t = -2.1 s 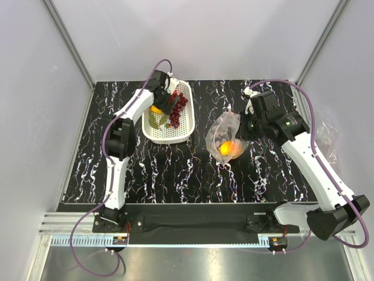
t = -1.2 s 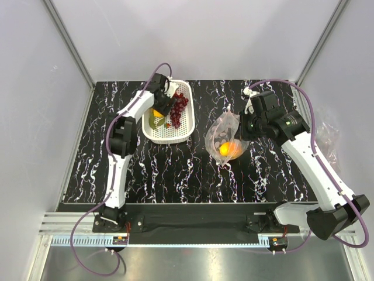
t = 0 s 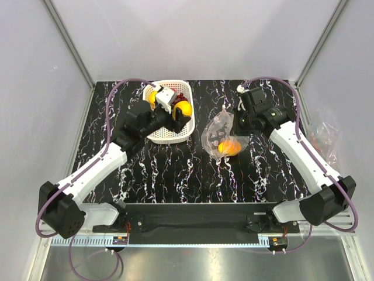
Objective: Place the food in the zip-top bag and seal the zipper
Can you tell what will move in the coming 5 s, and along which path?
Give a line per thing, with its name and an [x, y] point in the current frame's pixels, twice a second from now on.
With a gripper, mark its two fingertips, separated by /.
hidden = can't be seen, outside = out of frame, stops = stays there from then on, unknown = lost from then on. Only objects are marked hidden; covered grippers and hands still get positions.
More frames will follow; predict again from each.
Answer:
clear zip-top bag: [223, 135] [226, 132] [231, 130] [238, 132] [240, 134] [238, 134] stops
orange-red mango: [229, 148] [231, 143] [235, 143] [247, 147] [252, 149] [247, 149] stops
round orange: [182, 109] [208, 112] [223, 120] [226, 119] [230, 129] [229, 138] stops
robot's left gripper: [178, 108]/[190, 117] [207, 108]/[216, 120] [223, 121]/[230, 131] [222, 117]/[232, 125] [221, 119]/[235, 129] [218, 116]/[232, 126] [195, 111]/[212, 116] [150, 107]/[168, 110] [150, 113]/[165, 121] [158, 119]/[169, 127] [161, 119]/[169, 126]
robot's right gripper: [232, 134]/[232, 134] [234, 130]/[234, 130] [235, 127]/[235, 127] [237, 127]/[237, 127] [240, 125]/[240, 125] [238, 131]/[238, 131] [240, 129]/[240, 129] stops

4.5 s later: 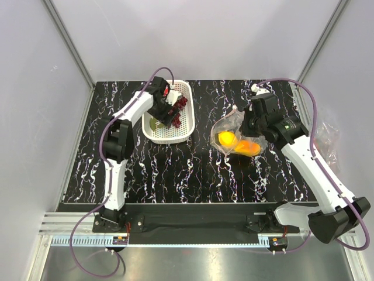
yellow pear: hidden hidden [157, 101] [158, 101] [160, 101] [163, 102] [167, 102] [168, 103] [166, 95] [178, 95] [203, 114]
bunch of dark red grapes: [177, 109] [177, 109] [177, 109] [178, 109] [180, 109] [181, 109] [183, 109] stops
red apple: [169, 94] hidden [171, 94] [172, 94] [173, 94] [175, 94] [177, 94] [178, 94] [178, 94] hidden hidden
robot's left gripper: [158, 119]/[169, 127] [161, 119]/[170, 126] [153, 98]/[168, 109] [151, 98]/[163, 109] [162, 102]/[175, 112] [157, 90]/[172, 100] [159, 93]/[172, 104] [161, 103]/[168, 110] [155, 95]/[163, 102] [167, 96]/[177, 105] [188, 114]/[195, 126]

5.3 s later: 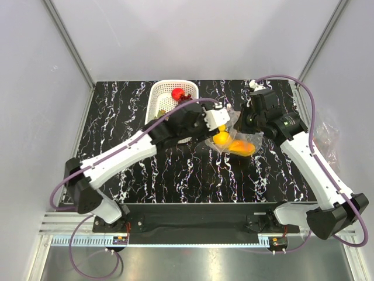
clear zip-top bag: [232, 133] [237, 138] [238, 139] [245, 143] [243, 145] [242, 143] [242, 143] [238, 140] [224, 127] [238, 134] [227, 138]
orange-red mango: [241, 148] [242, 152] [241, 152] [249, 157] [248, 162] [253, 161] [252, 161] [244, 156] [214, 132] [240, 155] [221, 159]
round orange: [222, 139] [226, 140] [227, 140] [234, 144] [233, 146] [236, 145] [236, 146] [231, 144] [216, 137] [256, 149] [235, 152]
yellow pear: [218, 126] [223, 130] [226, 132] [230, 134] [227, 135] [228, 135] [227, 135] [224, 135] [222, 138] [247, 143] [226, 142]
robot's left gripper: [202, 118]/[208, 131] [206, 116]/[213, 128] [215, 122]/[221, 134] [218, 122]/[229, 138] [216, 117]/[226, 127] [211, 116]/[216, 119] [216, 122]/[220, 124] [218, 126]/[218, 126] [229, 118]/[229, 118] [214, 118]/[214, 118] [211, 124]/[216, 125]
robot's right gripper: [236, 126]/[236, 126] [237, 129]/[237, 129] [237, 128]/[237, 128] [240, 126]/[240, 126] [241, 129]/[241, 129] [241, 129]/[241, 129] [241, 129]/[241, 129] [241, 129]/[241, 129] [235, 134]/[235, 134] [245, 121]/[245, 121] [243, 133]/[243, 133]

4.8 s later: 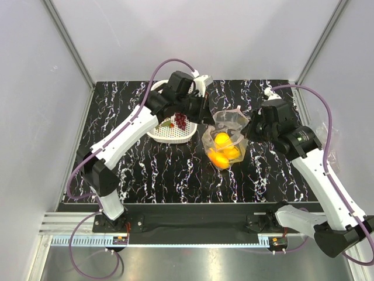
clear zip-top bag: [226, 138] [230, 138] [234, 138] [233, 139] [232, 140] [230, 140] stops
orange-red mango: [218, 159] [226, 160] [234, 161] stops
round orange: [231, 152] [240, 153] [248, 155] [248, 156] stops
yellow pear: [223, 141] [230, 143] [237, 144] [237, 146] [236, 146] [234, 146] stops
robot's left gripper: [214, 123]/[214, 123] [193, 108]/[210, 111] [152, 89]/[168, 86] [154, 93]/[169, 92] [155, 90]/[170, 98] [166, 99]/[178, 108] [175, 114]/[187, 119] [172, 105]/[187, 105] [174, 114]/[189, 111] [182, 114]/[185, 114] [178, 104]/[180, 104]
robot's right gripper: [243, 132]/[243, 132] [245, 128]/[245, 128] [243, 127]/[243, 127] [237, 129]/[237, 129] [235, 129]/[235, 129] [234, 129]/[234, 129] stops

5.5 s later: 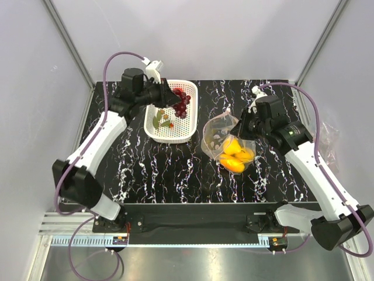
clear zip-top bag: [228, 141] [227, 141] [225, 139] [227, 138] [228, 141] [229, 148] [230, 149] [230, 149] [230, 148] [229, 145] [229, 135]
orange-red mango: [232, 163] [231, 163] [228, 161] [227, 160] [230, 163] [235, 168] [236, 169] [236, 169] [235, 169] [233, 167] [225, 153]
round orange: [245, 155] [244, 154] [240, 153] [241, 153] [243, 156] [248, 160] [248, 160] [248, 160] [248, 160] [246, 159] [240, 146]
yellow pear: [232, 146] [231, 146] [228, 144] [230, 144] [232, 147] [236, 152] [236, 152] [236, 152] [236, 152] [234, 150] [232, 135]
bunch of dark red grapes: [181, 103] [206, 112] [217, 124] [220, 129] [219, 134] [219, 143] [219, 144] [219, 144] [219, 144] [220, 143] [225, 136]
robot's left gripper: [179, 99]/[181, 99] [199, 105]/[200, 106] [214, 120]/[215, 121] [217, 122]/[219, 123] [218, 126]/[224, 129] [211, 119]/[225, 127] [188, 127]/[207, 132] [180, 130]/[197, 131] [195, 130]/[206, 131] [203, 128]/[203, 128] [216, 99]/[216, 99]
robot's right gripper: [232, 132]/[232, 132] [230, 128]/[230, 128] [231, 126]/[231, 126] [231, 127]/[231, 127] [229, 128]/[229, 128] [229, 129]/[229, 129] [230, 129]/[230, 129] [231, 128]/[231, 128] [230, 129]/[230, 129] [236, 128]/[236, 128] [249, 114]/[249, 114]

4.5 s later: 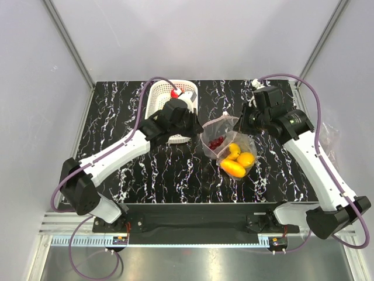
clear zip-top bag: [229, 146] [229, 136] [228, 129] [229, 129] [236, 136] [244, 149] [242, 150] [240, 150] stops
orange-red mango: [233, 168] [226, 154] [221, 145] [224, 149] [237, 161] [254, 177] stops
round orange: [246, 160] [240, 147] [237, 138] [239, 139] [248, 148] [264, 163] [262, 162] stops
yellow pear: [234, 151] [232, 136] [231, 125] [231, 127] [238, 136] [252, 152] stops
bunch of dark red grapes: [220, 143] [224, 136] [227, 131] [229, 134] [238, 147] [250, 160] [248, 161] stops
robot's left gripper: [202, 129]/[202, 129] [216, 98]/[216, 98] [218, 112]/[218, 112] [219, 112]/[219, 112] [199, 105]/[218, 108] [163, 86]/[182, 85] [161, 91]/[175, 101] [171, 90]/[179, 104] [174, 86]/[179, 100] [170, 91]/[174, 100] [177, 83]/[186, 92]
robot's right gripper: [235, 128]/[235, 128] [249, 114]/[249, 114] [246, 132]/[246, 132] [248, 130]/[248, 130] [253, 119]/[253, 119] [252, 125]/[252, 125] [247, 126]/[247, 126] [243, 128]/[243, 128] [243, 129]/[243, 129] [241, 129]/[241, 129] [240, 130]/[240, 130]

